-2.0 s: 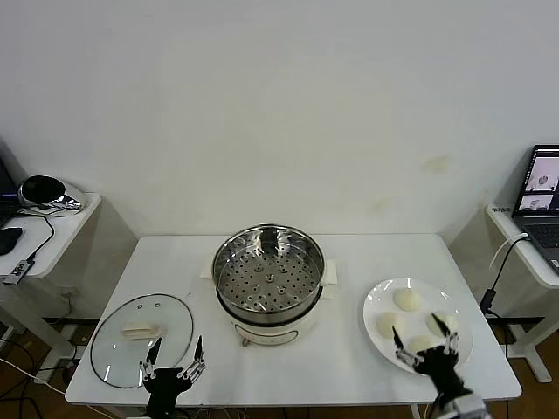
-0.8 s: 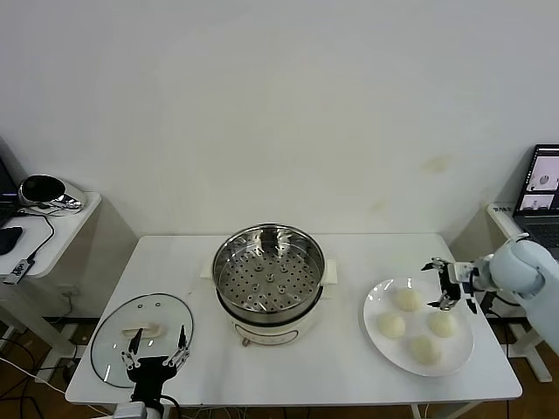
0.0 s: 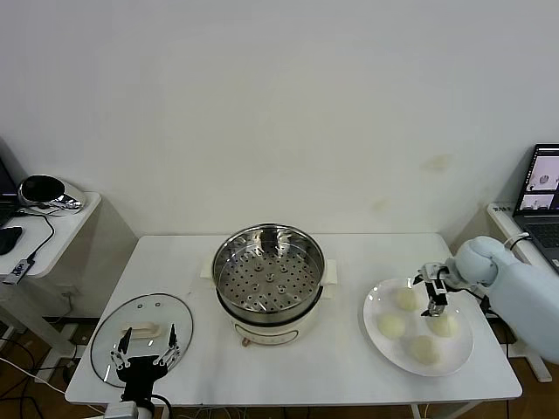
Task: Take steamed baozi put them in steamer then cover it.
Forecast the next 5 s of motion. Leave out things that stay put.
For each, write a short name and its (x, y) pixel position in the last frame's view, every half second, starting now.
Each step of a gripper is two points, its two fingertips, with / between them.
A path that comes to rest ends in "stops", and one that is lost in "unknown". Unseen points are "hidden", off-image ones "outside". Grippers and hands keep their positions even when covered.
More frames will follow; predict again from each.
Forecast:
white baozi: (407, 299) (407, 299) (405, 299) (379, 268) (352, 237) (322, 232) (289, 242) (268, 251) stops
robot's left gripper: (132, 326)/(175, 323) (130, 326)/(173, 323) (129, 326)/(172, 322) (132, 327)/(175, 323) (137, 331)/(178, 327) (134, 330)/(176, 325) (130, 328)/(172, 322) (131, 325)/(174, 319) (127, 320)/(171, 314) (127, 315)/(172, 310) (124, 314)/(169, 309)
robot's right gripper: (416, 285)/(422, 314) (409, 285)/(415, 314) (409, 288)/(413, 309) (412, 270)/(416, 290) (364, 221)/(371, 243) (288, 222)/(302, 241) (266, 236)/(284, 248) (258, 244)/(281, 255) (264, 226)/(291, 243) (341, 223)/(358, 254) (392, 268)/(404, 302)

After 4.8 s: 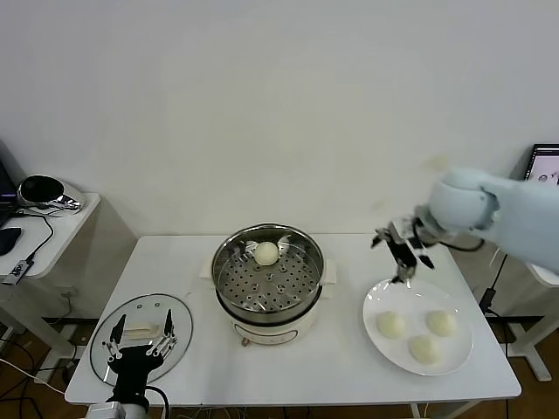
white baozi: (390, 325) (390, 325) (390, 325) (390, 325) (390, 323) (392, 289) (338, 232) (280, 250) (246, 267) (238, 276) (237, 277)
robot's right gripper: (380, 252)/(394, 286) (396, 287)/(406, 321) (400, 306)/(410, 338) (395, 308)/(404, 339) (393, 314)/(399, 335) (393, 274)/(397, 295) (334, 220)/(338, 243) (273, 237)/(276, 259) (248, 257)/(250, 279) (243, 255)/(246, 286) (299, 227)/(309, 259)

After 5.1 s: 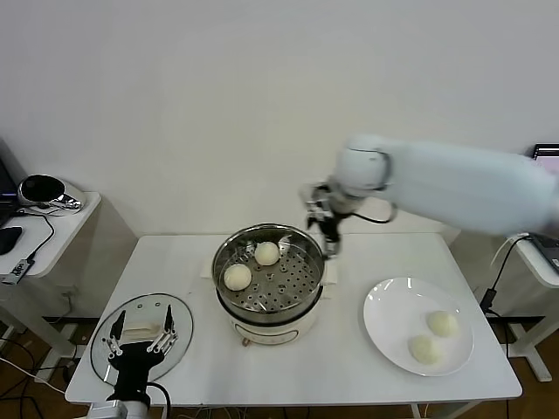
white baozi: (425, 349) (425, 349) (425, 349) (425, 349) (425, 349) (421, 326) (405, 278) (336, 237) (283, 258) (271, 278) (267, 296)
robot's right gripper: (319, 231)/(331, 263) (399, 276)/(415, 310) (429, 321)/(444, 357) (432, 333)/(447, 368) (424, 333)/(437, 366) (423, 330)/(432, 354) (406, 264)/(412, 288) (331, 216)/(341, 240) (271, 249)/(291, 267) (261, 280)/(286, 289) (256, 289)/(287, 297)

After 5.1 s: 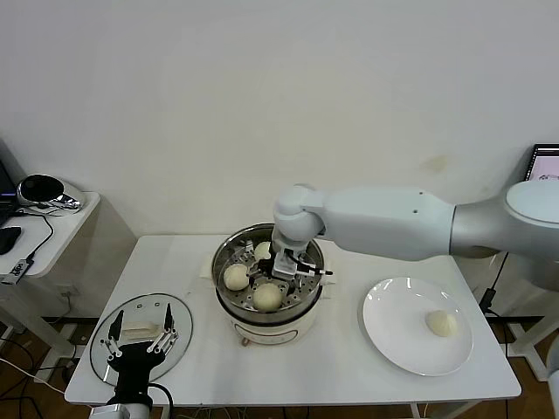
white baozi: (442, 323) (442, 323) (442, 323) (442, 323) (442, 323) (442, 323) (436, 314) (417, 280) (387, 251) (312, 243) (288, 257)
robot's right gripper: (255, 285)/(288, 295) (293, 237)/(322, 259) (380, 245)/(397, 277) (431, 284)/(444, 318) (447, 305)/(457, 338) (447, 308)/(455, 340) (444, 310)/(448, 332) (440, 291)/(443, 312) (385, 228)/(386, 250) (313, 225)/(313, 248) (293, 247)/(293, 269)

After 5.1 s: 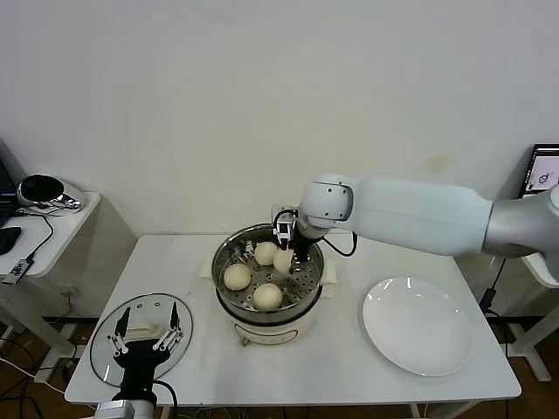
white baozi: (286, 261) (291, 270) stops
glass lid with cream handle: (141, 340) (141, 340) (141, 340) (141, 340) (141, 340) (141, 340) (141, 340) (141, 340) (141, 339) (138, 338) (130, 338)
robot's left gripper: (130, 306)/(176, 301) (130, 307)/(176, 302) (128, 308)/(173, 303) (125, 314)/(170, 309) (91, 332)/(135, 339) (102, 331)/(122, 352) (122, 319)/(130, 343) (134, 302)/(139, 325) (134, 295)/(139, 314) (135, 305)/(137, 310) (125, 304)/(126, 306)
robot's right gripper: (294, 249)/(294, 271) (298, 255)/(299, 279) (305, 238)/(303, 269) (320, 217)/(305, 249) (354, 214)/(324, 234) (480, 263)/(439, 263) (515, 297)/(471, 292) (521, 315)/(477, 309) (520, 322)/(476, 316) (517, 322)/(473, 317) (512, 319)/(468, 315)

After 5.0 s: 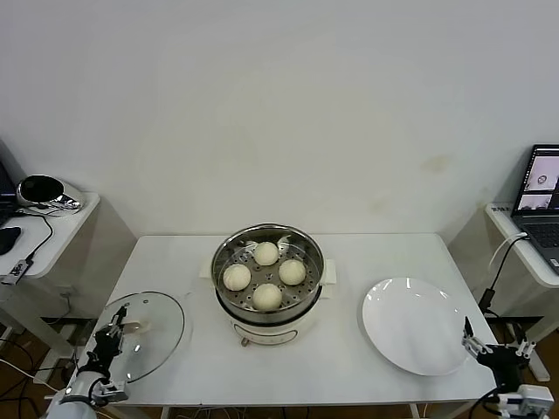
glass lid with cream handle: (130, 338) (109, 301) (148, 266) (213, 259) (250, 260) (267, 264) stops
robot's left gripper: (125, 304)/(126, 306) (102, 267)/(104, 269) (138, 227)/(139, 229) (209, 219)/(210, 222) (245, 220)/(246, 223) (265, 225)/(265, 227) (264, 231)/(265, 233) (269, 233)/(270, 236) (260, 232)/(265, 250) (217, 255)/(247, 279) (173, 323)/(215, 330)
robot's right gripper: (512, 319)/(468, 315) (494, 320)/(452, 317) (474, 326)/(434, 324) (457, 327)/(418, 327) (450, 330)/(411, 330) (447, 331)/(408, 332) (445, 332)/(406, 333) (444, 332)/(405, 333) (442, 332)/(404, 333) (437, 333)/(400, 335) (413, 335)/(376, 342)

